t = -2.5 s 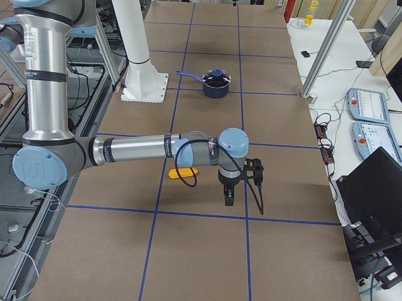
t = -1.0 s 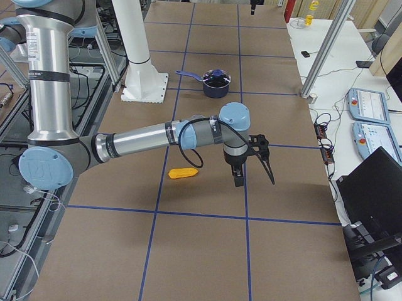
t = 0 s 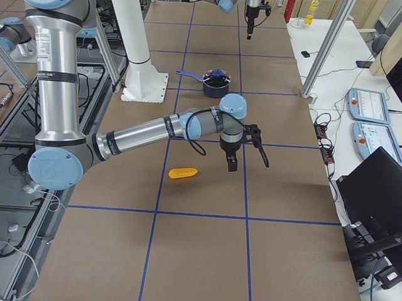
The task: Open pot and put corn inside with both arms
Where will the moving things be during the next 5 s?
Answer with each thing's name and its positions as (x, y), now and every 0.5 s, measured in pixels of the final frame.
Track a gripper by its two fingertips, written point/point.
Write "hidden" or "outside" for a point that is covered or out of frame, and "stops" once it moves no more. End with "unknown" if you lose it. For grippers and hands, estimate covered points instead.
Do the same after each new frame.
robot's left gripper: (247, 34)/(247, 41) (240, 44)/(239, 51) (234, 52)/(232, 60) (230, 55)/(228, 64) (227, 58)/(224, 66) stops
robot's right gripper: (226, 151)/(230, 170) (219, 151)/(222, 168) (210, 150)/(213, 167) (195, 153)/(200, 168) (186, 158)/(192, 172) (182, 158)/(188, 173) (182, 163)/(188, 178) (180, 164)/(186, 178) (176, 163)/(182, 175) (176, 166)/(179, 172) (178, 164)/(180, 170)

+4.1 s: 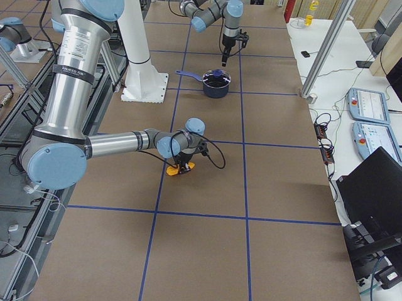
yellow corn cob: (180, 169) (181, 167) (182, 164) (193, 149) (204, 134) (206, 130) (207, 127) (208, 125) (210, 110) (211, 94) (213, 84)
glass lid with blue knob: (217, 77) (217, 77) (217, 77) (217, 77) (217, 77) (217, 77) (217, 76) (217, 76) (224, 68) (232, 58) (237, 50)
robot's left gripper: (226, 58)/(223, 66) (226, 57)/(223, 66) (225, 58)/(222, 66) (220, 62)/(216, 70) (216, 66)/(212, 74) (217, 69)/(213, 77) (217, 71)/(214, 77) (219, 69)/(216, 75) (224, 64)/(221, 70) (231, 54)/(228, 59) (239, 43)/(235, 47)
robot's right gripper: (176, 164)/(181, 174) (176, 166)/(179, 172) (179, 163)/(181, 168) (191, 149)/(194, 155) (202, 132)/(204, 138) (203, 129)/(205, 135) (203, 129)/(206, 134) (205, 124)/(207, 130) (208, 108)/(211, 113) (207, 90)/(209, 95) (209, 80)/(211, 86)

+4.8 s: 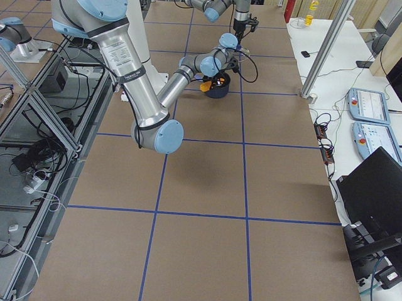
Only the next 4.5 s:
glass lid with blue knob: (237, 52) (238, 47) (239, 43) (241, 38) (236, 40) (231, 43) stops
robot's left gripper: (237, 47)/(233, 51) (242, 38)/(238, 42) (242, 33)/(238, 37) (239, 30)/(235, 34) (234, 30)/(230, 34) (231, 31)/(227, 35) (230, 32)/(227, 36) (232, 27)/(228, 31) (239, 10)/(235, 14) outside/(235, 4)
robot's right gripper: (208, 83)/(211, 88) (208, 76)/(210, 81) (210, 67)/(212, 72) (210, 60)/(215, 71) (217, 60)/(222, 73) (227, 68)/(232, 81) (230, 72)/(235, 85) (237, 80)/(242, 94) (246, 114)/(252, 129) (242, 156)/(248, 174)

